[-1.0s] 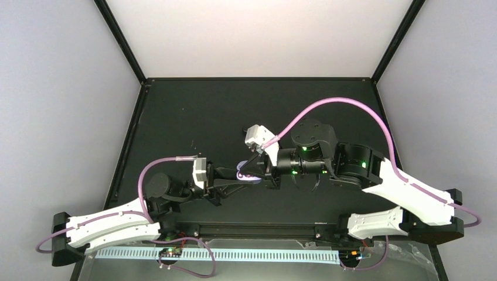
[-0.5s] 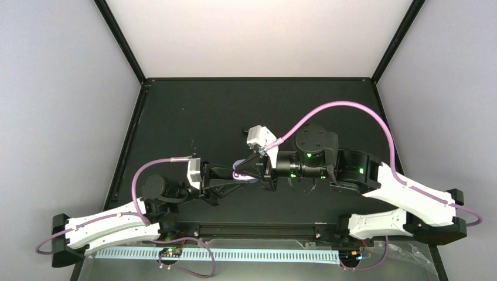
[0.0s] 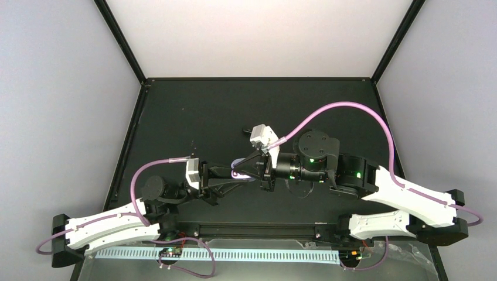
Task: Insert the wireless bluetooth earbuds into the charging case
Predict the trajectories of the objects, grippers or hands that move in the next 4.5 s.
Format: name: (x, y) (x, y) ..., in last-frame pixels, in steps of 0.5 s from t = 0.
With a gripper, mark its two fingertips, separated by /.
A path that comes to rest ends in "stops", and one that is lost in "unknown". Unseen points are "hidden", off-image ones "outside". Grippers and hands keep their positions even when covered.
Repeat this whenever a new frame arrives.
lavender charging case: (243, 170) (244, 171) (243, 172) (243, 172) (244, 171) (245, 174) (247, 179) (249, 184) (256, 171) (255, 164)
purple earbud: (237, 173) (238, 175) (237, 177) (237, 177) (238, 176) (239, 179) (241, 183) (242, 186) hidden hidden
left gripper: (244, 171)/(246, 182) (244, 172)/(245, 183) (243, 173)/(245, 185) (243, 173)/(245, 185) (243, 172)/(245, 184) (244, 174)/(247, 187) (246, 178)/(248, 192) (248, 181)/(250, 195) (253, 167)/(257, 177) (254, 161)/(257, 169)
right gripper: (234, 167)/(235, 171) (235, 168)/(235, 172) (233, 171)/(235, 174) (234, 172)/(236, 177) (238, 171)/(241, 181) (247, 166)/(250, 177) (252, 164)/(254, 169) (252, 170)/(254, 172) (271, 161)/(272, 164) (288, 155)/(291, 159)

